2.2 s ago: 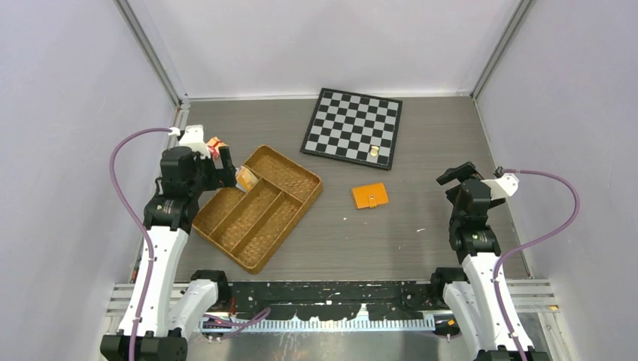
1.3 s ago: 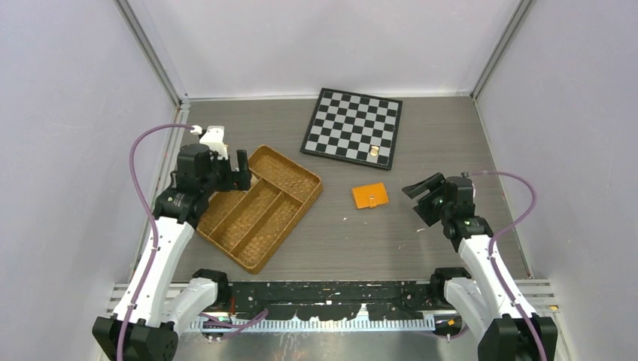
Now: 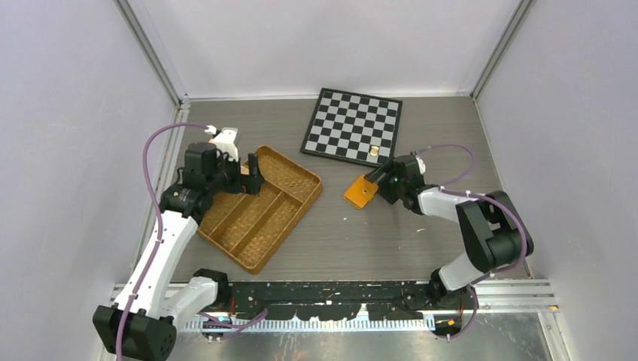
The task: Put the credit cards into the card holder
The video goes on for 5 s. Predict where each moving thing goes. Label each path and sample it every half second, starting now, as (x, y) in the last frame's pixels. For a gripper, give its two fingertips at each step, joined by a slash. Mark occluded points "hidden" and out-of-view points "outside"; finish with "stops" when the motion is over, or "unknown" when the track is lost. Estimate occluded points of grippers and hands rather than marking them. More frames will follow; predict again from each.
orange card holder: (361, 191) (352, 192) (350, 193) (347, 192) (347, 191) (347, 186) (343, 176) (337, 174) (330, 177) (324, 197) (323, 211)
robot's left gripper: (235, 175)/(264, 179) (239, 176)/(267, 180) (241, 176)/(269, 182) (243, 177)/(272, 183) (276, 186)/(300, 191) (305, 191)/(323, 190) (315, 185)/(328, 182) (325, 184)/(332, 182) (326, 186)/(327, 186) (315, 205)/(315, 205) (316, 215)/(316, 215)
robot's right gripper: (366, 177)/(378, 191) (347, 185)/(366, 193) (353, 199)/(373, 204) (352, 200)/(358, 202) (356, 205)/(356, 205) (357, 191)/(357, 191) (351, 184)/(351, 184) (345, 183)/(345, 183) (346, 184)/(354, 183) (336, 201)/(344, 197) (328, 217)/(332, 213)

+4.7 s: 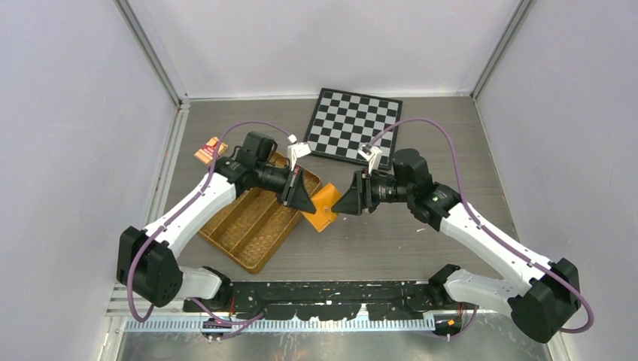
orange card holder: (323, 207) (323, 212) (322, 212) (319, 206) (316, 201) (317, 211) (325, 234) (321, 239) (325, 244) stops
robot's left gripper: (315, 209)/(316, 210) (316, 215)/(316, 216) (315, 217)/(315, 217) (311, 208)/(311, 209) (308, 205)/(309, 206) (309, 214)/(310, 214) (318, 239)/(320, 239) (314, 245)/(317, 245) (308, 247)/(321, 247) stops
robot's right gripper: (332, 209)/(338, 205) (327, 218)/(331, 214) (320, 225)/(322, 223) (315, 225)/(321, 220) (317, 206)/(334, 204) (334, 219)/(334, 219) (351, 232)/(351, 232) (338, 227)/(342, 227) (322, 235)/(326, 236) (318, 237)/(325, 237) (324, 238)/(333, 238)

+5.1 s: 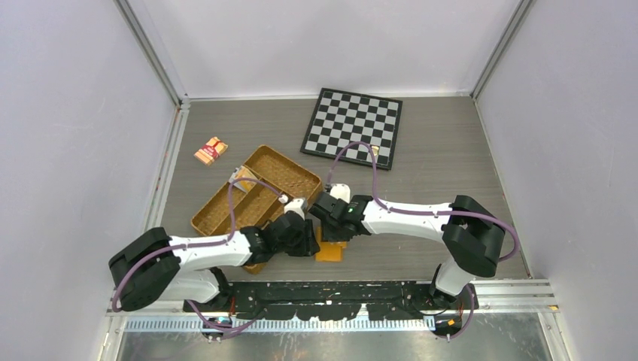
robot's left gripper: (310, 247)/(319, 247) (317, 245)/(325, 246) (320, 245)/(326, 245) (323, 244)/(326, 245) stops
robot's right gripper: (325, 238)/(333, 238) (333, 238)/(344, 237) (343, 245)/(356, 246) (346, 246)/(353, 247) (345, 245)/(350, 247) (347, 244)/(349, 245) (345, 245)/(348, 246) (342, 242)/(345, 243) stops

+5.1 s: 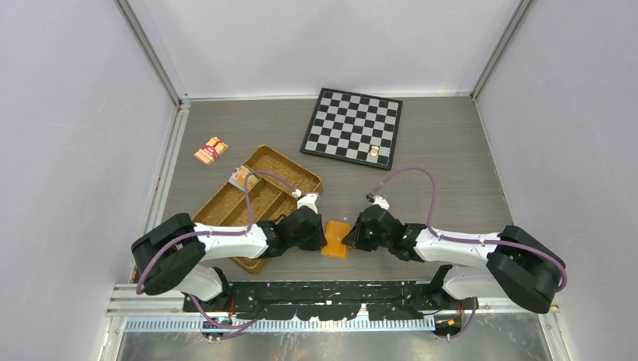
orange card holder: (336, 240) (347, 222) (358, 233) (348, 232) (345, 233) (345, 232) (346, 229) (348, 226) (350, 223) (349, 220) (349, 217)
robot's left gripper: (323, 242)/(327, 242) (321, 232)/(334, 235) (309, 232)/(322, 235) (307, 240)/(320, 241) (313, 235)/(327, 236) (318, 234)/(325, 235) (322, 231)/(330, 231) (331, 226)/(332, 226) (335, 224)/(335, 225) (339, 215)/(349, 219) (342, 213)/(347, 214)
robot's right gripper: (344, 242)/(344, 242) (352, 216)/(352, 216) (353, 223)/(355, 223) (329, 222)/(338, 222) (321, 220)/(330, 221) (323, 221)/(331, 222) (324, 219)/(333, 221) (329, 216)/(339, 218) (341, 206)/(351, 209) (348, 199)/(349, 199) (347, 200)/(348, 201)

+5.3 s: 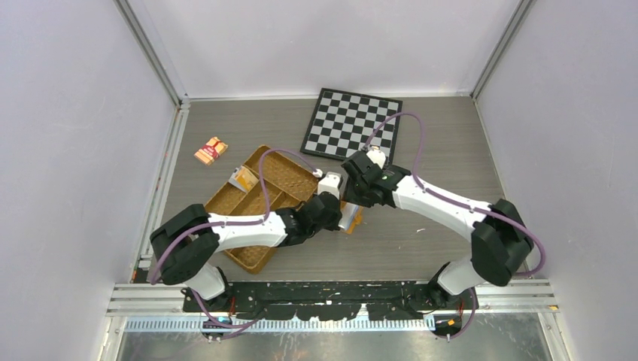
orange card holder: (349, 215) (347, 219) (345, 223) (342, 223) (335, 222) (325, 221) (321, 223) (321, 224) (321, 225) (329, 227) (347, 230)
robot's left gripper: (339, 213)/(340, 213) (335, 221)/(336, 221) (335, 223)/(335, 223) (334, 223)/(335, 223) (327, 222)/(328, 222) (319, 224)/(319, 224) (319, 227)/(320, 227) (321, 227)/(322, 227) (322, 228)/(323, 227) (323, 226)/(324, 225) (324, 231)/(325, 231)
robot's right gripper: (346, 198)/(355, 200) (346, 214)/(350, 215) (345, 221)/(350, 222) (348, 224)/(353, 225) (341, 219)/(345, 221) (326, 219)/(330, 221) (323, 221)/(326, 222) (325, 221)/(325, 221) (324, 224)/(325, 225) (333, 222)/(333, 222) (362, 229)/(362, 229)

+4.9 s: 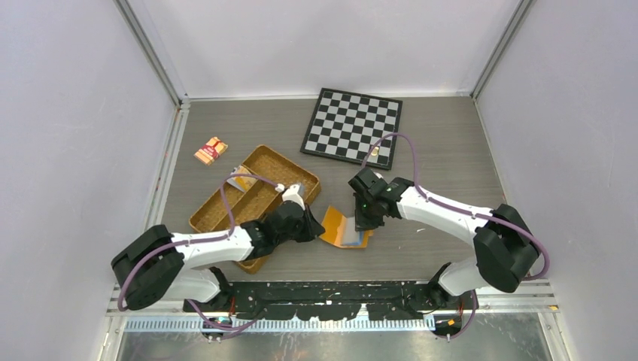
orange card holder: (346, 229) (350, 233) (350, 235) stops
robot's left gripper: (322, 228)/(322, 228) (327, 234)/(327, 234) (326, 236)/(327, 236) (323, 236)/(328, 236) (317, 232)/(327, 232) (327, 238)/(330, 239) (330, 239)/(331, 239) (329, 239)/(330, 239) (326, 242)/(326, 242) (314, 235)/(327, 235) (301, 228)/(316, 228)
robot's right gripper: (358, 228)/(358, 228) (352, 229)/(357, 230) (337, 226)/(348, 229) (333, 224)/(348, 229) (332, 224)/(348, 229) (333, 223)/(349, 228) (342, 229)/(360, 233) (349, 243)/(364, 246) (349, 238)/(364, 240) (346, 236)/(364, 235) (344, 234)/(358, 234)

